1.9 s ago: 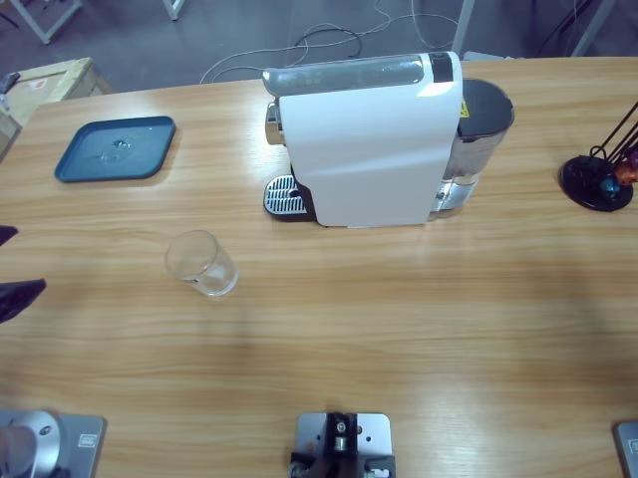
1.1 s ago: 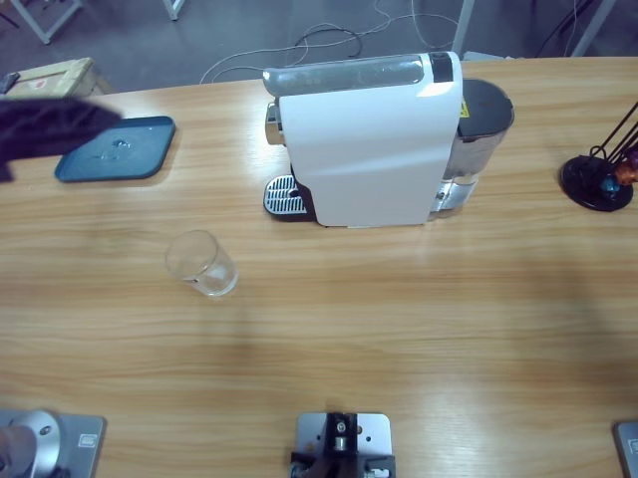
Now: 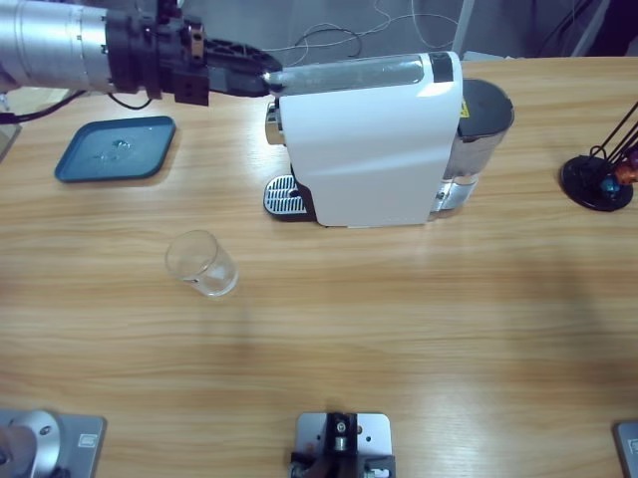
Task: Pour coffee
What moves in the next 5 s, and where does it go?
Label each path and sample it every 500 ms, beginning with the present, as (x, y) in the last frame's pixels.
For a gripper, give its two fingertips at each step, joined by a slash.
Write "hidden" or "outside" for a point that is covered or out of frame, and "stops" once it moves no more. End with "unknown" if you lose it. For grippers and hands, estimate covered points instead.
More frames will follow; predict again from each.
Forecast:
silver coffee machine lever: (344, 76) (414, 34) stops
blue coffee capsule: hidden hidden hidden hidden hidden hidden hidden hidden (407, 35) (338, 53) (312, 63)
left gripper: (282, 67)/(274, 88) outside (78, 116)/(102, 143) (65, 177)/(116, 226) (70, 186)/(120, 234) (69, 192)/(119, 240) (70, 199)/(120, 246) (75, 202)/(124, 251) (77, 199)/(126, 250) (70, 193)/(123, 241) (70, 192)/(124, 238)
right gripper: outside outside outside outside outside outside outside outside (403, 23)/(396, 63) (335, 45)/(329, 76) (309, 57)/(304, 84)

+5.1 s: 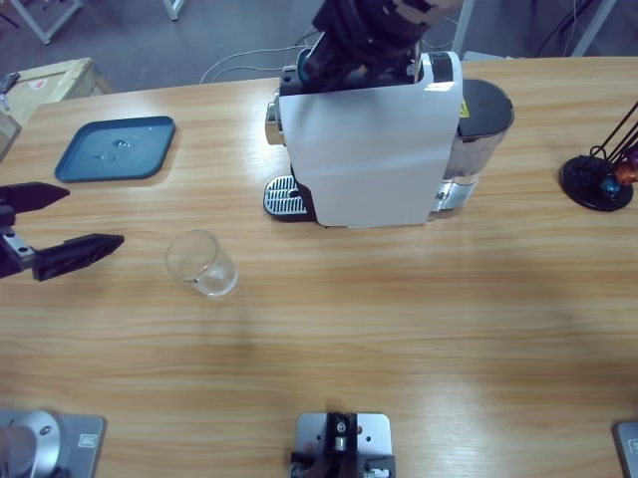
left gripper: (71, 192)/(125, 238) (70, 191)/(125, 237) (70, 190)/(125, 237) (71, 187)/(126, 233) (70, 177)/(126, 220) (66, 167)/(122, 211) (63, 160)/(120, 204) stops
right gripper: (310, 58)/(305, 86) (291, 13)/(288, 35) (263, 85)/(296, 101) (305, 62)/(304, 77) (488, 50)/(477, 82) outside outside outside (630, 150)/(622, 164) stops

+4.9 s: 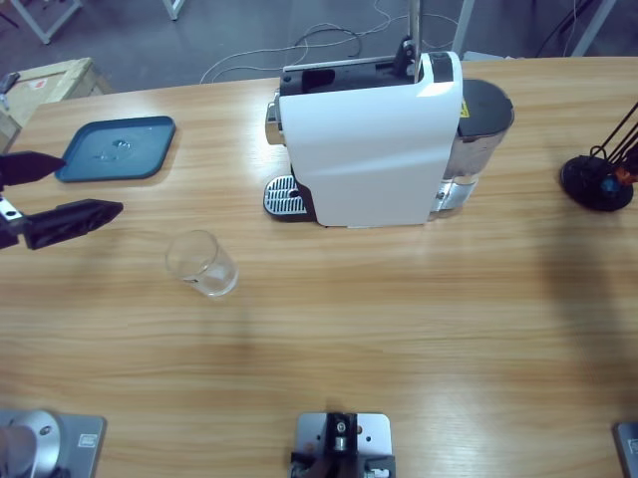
purple coffee capsule: (633, 159) (633, 159) (633, 157) (629, 135) (618, 90) (526, 42) (365, 31) (305, 40) (308, 52) hidden hidden
left gripper: (67, 162)/(124, 206) (67, 163)/(124, 207) (69, 165)/(125, 209) (72, 168)/(127, 212) (75, 169)/(130, 216) (77, 173)/(132, 221) (73, 178)/(127, 227) (72, 188)/(125, 238) (71, 195)/(124, 245) (69, 196)/(121, 246) (65, 196)/(117, 247)
right gripper: (630, 150)/(625, 167) (630, 151)/(623, 170) (631, 149)/(624, 170) (628, 129)/(617, 156) (617, 88)/(593, 128) (526, 40)/(495, 104) (373, 28)/(364, 77) (313, 36)/(309, 78) (315, 47)/(308, 87) outside outside

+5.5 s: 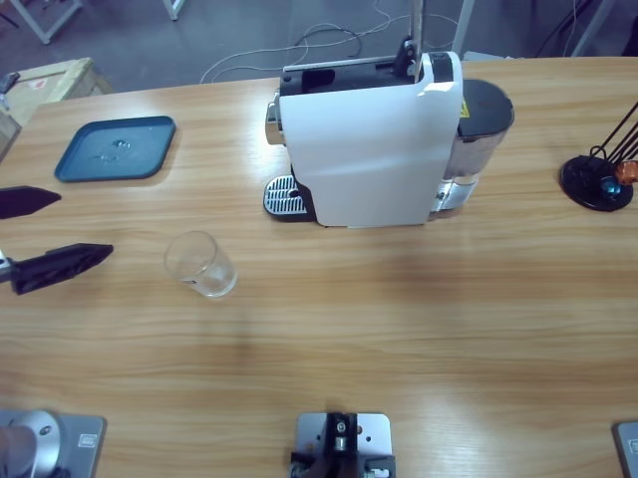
silver coffee machine lever: (418, 34) (406, 32) (377, 35) (344, 54) (339, 64) (340, 68) (343, 76) stops
left gripper: (62, 196)/(114, 248) (65, 195)/(116, 247) (66, 195)/(118, 246) (63, 190)/(115, 236) (62, 188)/(114, 232) (62, 190)/(114, 233) (62, 192)/(114, 235) (85, 227)/(138, 247) (142, 242)/(203, 257) (177, 244)/(229, 253) (195, 254)/(239, 259)
right gripper: outside outside (315, 6)/(321, 19) (311, 37)/(311, 52) (310, 55)/(308, 70) (310, 60)/(308, 75) (310, 73)/(308, 87) outside outside outside outside

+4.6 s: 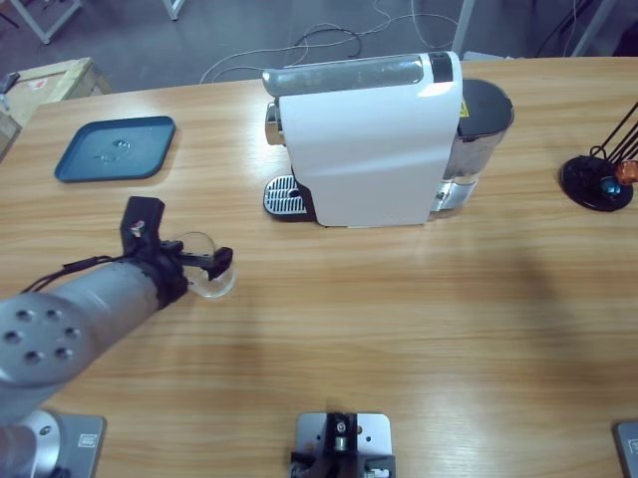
clear glass cup: (201, 264) (206, 266) (183, 216) (238, 183) (263, 173) (269, 179) stops
left gripper: (182, 244)/(231, 252) (198, 256)/(241, 261) (171, 186)/(221, 240) (238, 156)/(266, 206) (266, 147)/(284, 195) (270, 151)/(283, 200) (181, 152)/(208, 192) (122, 211)/(161, 242) (123, 201)/(166, 232) (126, 198)/(169, 229) (133, 189)/(177, 220)

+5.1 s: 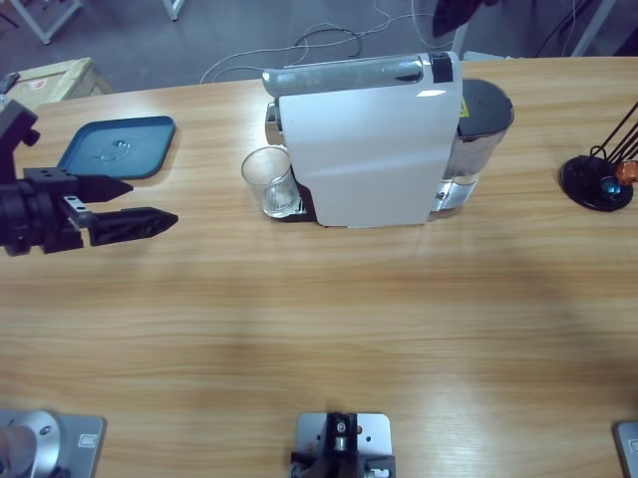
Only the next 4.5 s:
left gripper: (135, 187)/(178, 218) (138, 190)/(182, 220) (138, 190)/(182, 220) (138, 190)/(182, 220) (138, 190)/(182, 220) (138, 186)/(183, 216) (138, 175)/(184, 205) (140, 164)/(187, 194) (150, 152)/(197, 182) (160, 140)/(207, 170)
right gripper: (436, 31)/(435, 38) (443, 48)/(442, 55) (440, 47)/(439, 54) (437, 41)/(436, 48) (434, 35)/(433, 42) (437, 34)/(436, 43) (449, 44)/(448, 52) (471, 63)/(463, 76) (531, 125)/(495, 154) (592, 187)/(527, 233)

